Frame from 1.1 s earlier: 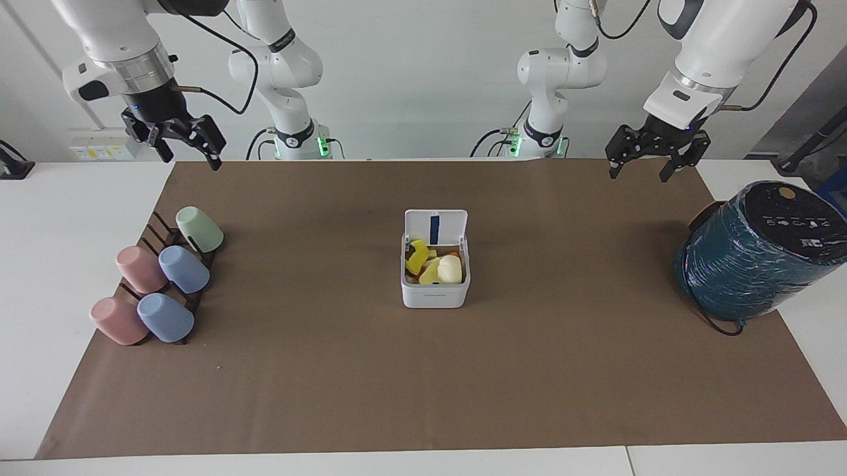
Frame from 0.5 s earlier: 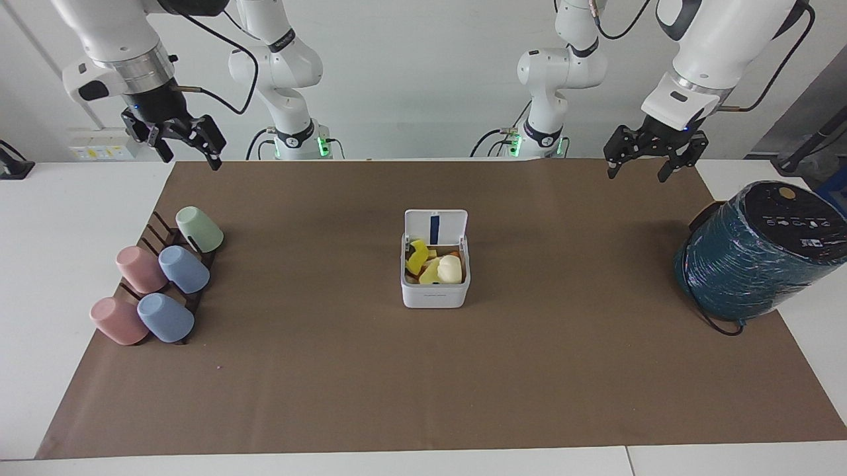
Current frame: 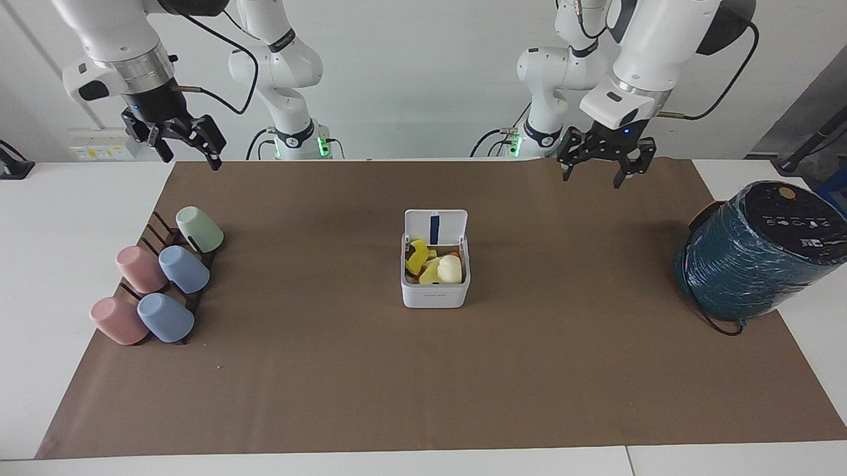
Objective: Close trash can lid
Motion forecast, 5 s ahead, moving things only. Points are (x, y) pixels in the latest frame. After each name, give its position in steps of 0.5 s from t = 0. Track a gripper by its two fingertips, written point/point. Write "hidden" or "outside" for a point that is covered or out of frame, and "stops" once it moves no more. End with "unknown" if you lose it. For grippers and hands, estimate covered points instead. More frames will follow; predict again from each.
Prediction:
white trash can lid: (435, 227) (435, 227) (435, 228) (435, 232) (435, 240) (434, 254) stops
robot's left gripper: (571, 178)/(619, 184) (487, 179)/(529, 187) (446, 193)/(465, 197) (446, 219)/(446, 219) (446, 249)/(447, 249) (439, 271)/(439, 271) (442, 263)/(443, 263) (476, 230)/(487, 231) (550, 223)/(593, 224) (615, 200)/(662, 200) (647, 173)/(695, 175)

